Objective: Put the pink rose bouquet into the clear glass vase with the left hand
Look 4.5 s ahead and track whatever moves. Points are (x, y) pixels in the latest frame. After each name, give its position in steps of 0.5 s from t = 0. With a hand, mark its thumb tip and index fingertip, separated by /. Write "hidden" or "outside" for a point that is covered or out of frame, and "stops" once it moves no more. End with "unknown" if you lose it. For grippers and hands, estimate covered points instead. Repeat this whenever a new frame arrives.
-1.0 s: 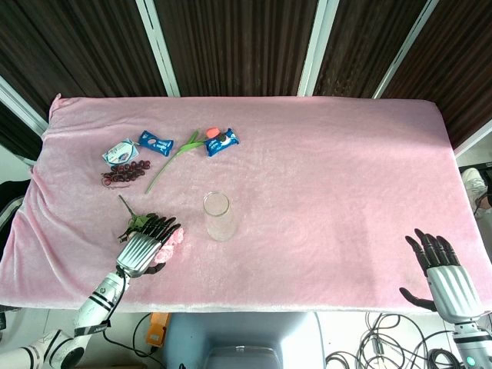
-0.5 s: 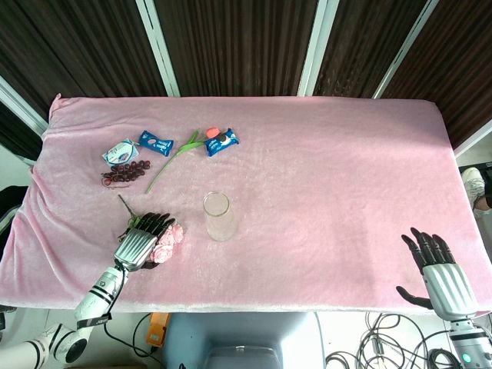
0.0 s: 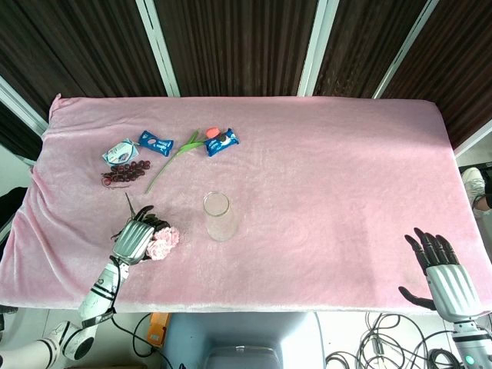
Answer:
pink rose bouquet: (150, 234) (143, 225) (137, 200) (164, 189) (188, 195) (193, 193) (193, 189) (203, 187) (212, 192) (217, 193)
left robot hand: (157, 252)/(169, 225) (160, 231)/(158, 211) (157, 192)/(151, 168) (186, 173)/(178, 149) (208, 175)/(200, 154) (212, 172)/(204, 153) (209, 170)/(202, 150) (212, 173)/(207, 145) (222, 196)/(212, 149) (203, 219)/(193, 155)
right robot hand: (399, 288)/(405, 235) (401, 289)/(407, 237) (402, 290)/(408, 237) (405, 290)/(412, 237) (407, 289)/(414, 236) (408, 290)/(416, 236) (410, 291)/(419, 237) (414, 291)/(424, 236) (413, 291)/(423, 237) (408, 293)/(415, 240)

